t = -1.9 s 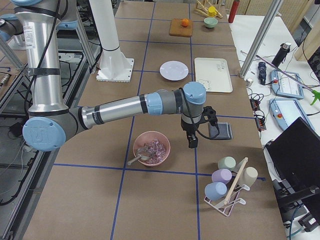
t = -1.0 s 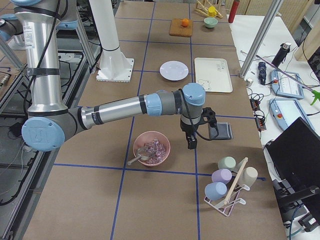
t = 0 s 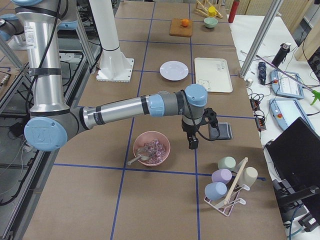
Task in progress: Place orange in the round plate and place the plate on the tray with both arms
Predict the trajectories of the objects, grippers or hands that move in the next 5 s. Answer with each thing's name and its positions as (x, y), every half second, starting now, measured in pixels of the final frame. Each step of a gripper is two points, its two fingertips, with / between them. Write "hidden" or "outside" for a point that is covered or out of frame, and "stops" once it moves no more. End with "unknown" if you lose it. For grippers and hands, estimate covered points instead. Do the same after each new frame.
robot's left gripper: outside outside outside (191, 3)/(188, 8) (190, 12)/(188, 17) (188, 16)/(186, 21) (187, 18)/(185, 23) (187, 19)/(185, 24) (187, 20)/(185, 25) (187, 21)/(185, 25) (192, 22)/(192, 25)
robot's right gripper: (186, 132)/(191, 147) (186, 130)/(191, 145) (186, 128)/(192, 143) (187, 127)/(193, 142) (186, 124)/(192, 139) stops

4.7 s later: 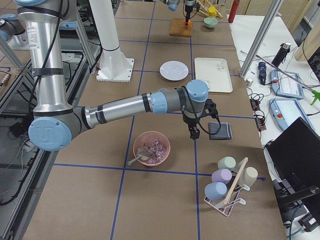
orange: (186, 23) (184, 33) (183, 44) (180, 53) (176, 60) (172, 68) (173, 69) stops
robot's left gripper: (188, 21)/(187, 25) (193, 25)/(193, 29) (188, 39)/(189, 44) (180, 55)/(181, 61) (175, 63)/(175, 69) (174, 66)/(174, 72) (174, 67)/(175, 73) (175, 67)/(175, 73) (176, 63)/(177, 70) (180, 44)/(180, 50) (185, 28)/(184, 33)
robot's right gripper: (186, 122)/(192, 137) (186, 121)/(192, 137) (186, 121)/(192, 136) (186, 119)/(192, 134) (186, 119)/(191, 134) (186, 119)/(191, 134) (186, 119)/(191, 134) (186, 119)/(191, 134) (188, 117)/(193, 132) (192, 106)/(195, 120) (188, 90)/(188, 103)

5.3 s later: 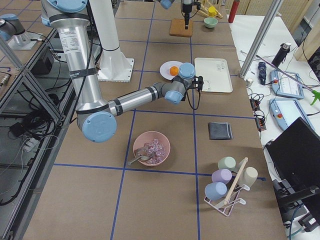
robot's left gripper: (187, 25)/(187, 29) (189, 20)/(190, 24) (190, 19)/(190, 23) (190, 19)/(190, 24) (190, 19)/(191, 23) (191, 18)/(191, 23) (191, 17)/(192, 22) stops
robot's right gripper: (183, 85)/(182, 98) (175, 79)/(173, 92) (173, 77)/(171, 89) (172, 71)/(169, 82) (170, 71)/(168, 83) (173, 70)/(170, 81) (173, 70)/(170, 81) (173, 69)/(170, 80) (172, 70)/(170, 79) (172, 71)/(170, 77) (171, 73)/(171, 74)

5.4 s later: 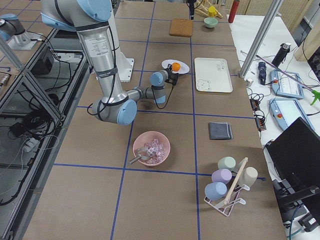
orange: (176, 67) (183, 61) (192, 59) (202, 65) (213, 70) stops
round white plate: (175, 67) (182, 61) (189, 60) (199, 65) (209, 70) stops
robot's left gripper: (192, 15)/(193, 19) (192, 15)/(193, 19) (192, 15)/(193, 19) (191, 13)/(192, 17) (191, 13)/(192, 17) (191, 12)/(192, 17) (191, 12)/(192, 16) (192, 12)/(192, 16) (192, 12)/(192, 16) (193, 8)/(192, 13) outside/(190, 4)
robot's right gripper: (171, 71)/(171, 71) (174, 66)/(173, 66) (184, 63)/(184, 63) (197, 65)/(196, 66) (203, 71)/(202, 71) (204, 71)/(203, 72) (200, 65)/(196, 71) (187, 63)/(182, 73) (196, 71)/(194, 84) (208, 89)/(211, 102) (208, 118)/(216, 131)

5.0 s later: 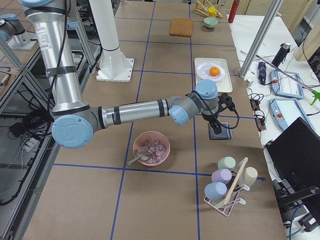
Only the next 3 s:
robot's left gripper: outside/(190, 4) outside outside stops
robot's right gripper: (208, 117)/(216, 131) (203, 127)/(212, 142) (197, 131)/(207, 145) stops

